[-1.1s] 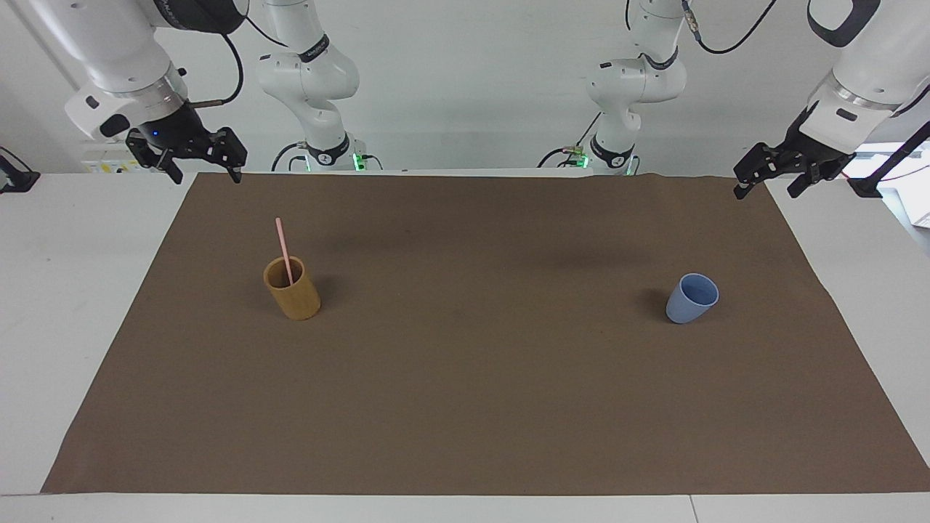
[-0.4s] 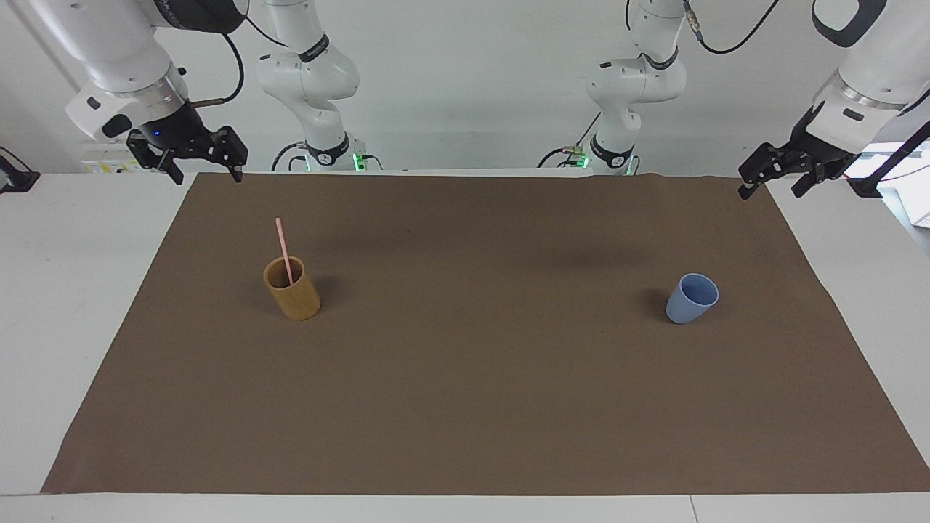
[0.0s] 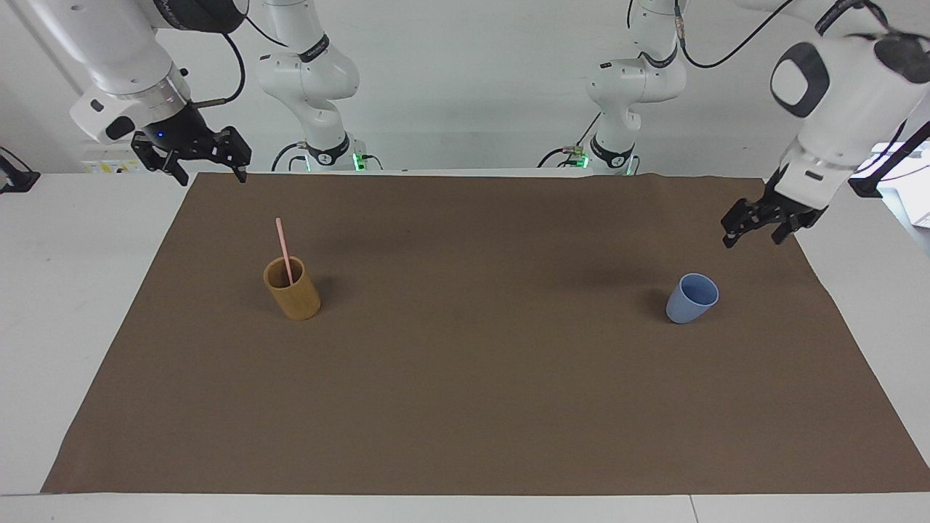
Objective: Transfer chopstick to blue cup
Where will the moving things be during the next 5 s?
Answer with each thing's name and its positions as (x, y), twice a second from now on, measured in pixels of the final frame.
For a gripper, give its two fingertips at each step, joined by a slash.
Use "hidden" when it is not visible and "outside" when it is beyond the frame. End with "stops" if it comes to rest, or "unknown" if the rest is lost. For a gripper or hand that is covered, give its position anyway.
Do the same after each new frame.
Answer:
pink chopstick: (288, 267) (288, 267) (288, 267) (288, 267) (288, 263) (295, 206) (453, 204) (509, 228) (504, 230) (519, 253) (533, 267)
blue cup: (692, 298) (692, 298) (605, 302) (535, 286) (517, 282) stops
robot's left gripper: (729, 246)/(773, 241) (695, 285)/(717, 282) (619, 295)/(621, 295) (524, 268)/(527, 267) (527, 264)/(561, 252) (690, 223)/(729, 207) (718, 216)/(760, 203) stops
robot's right gripper: (188, 182)/(242, 179) (241, 235)/(288, 229) (273, 248)/(305, 244) (282, 246)/(293, 245) (277, 232)/(281, 232) (276, 164)/(280, 163) (448, 163)/(452, 162) (504, 190)/(508, 190) (501, 197)/(505, 197) (499, 200)/(507, 200) (486, 202)/(520, 201)

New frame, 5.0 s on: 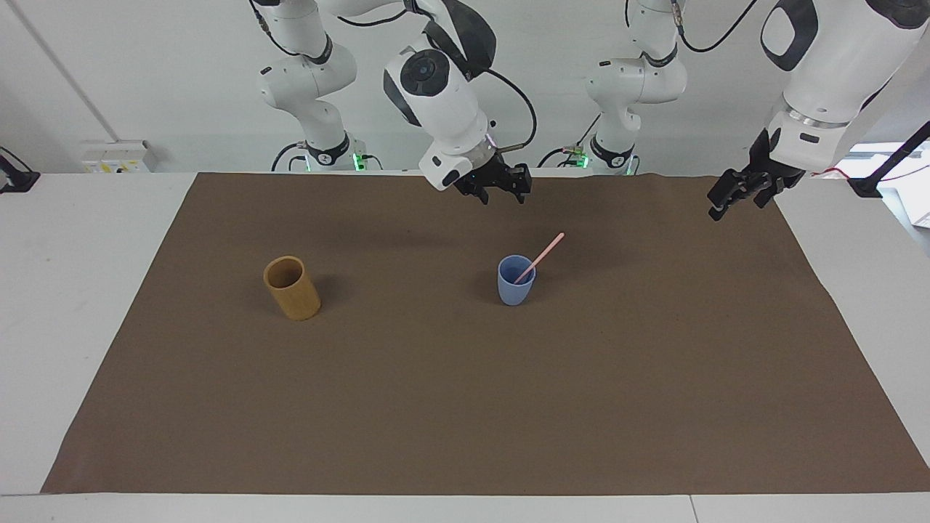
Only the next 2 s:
robot's right gripper: (484, 202)/(520, 201) (362, 238)/(409, 236) (193, 198)/(248, 197) (163, 168)/(220, 169) (164, 163)/(221, 164)

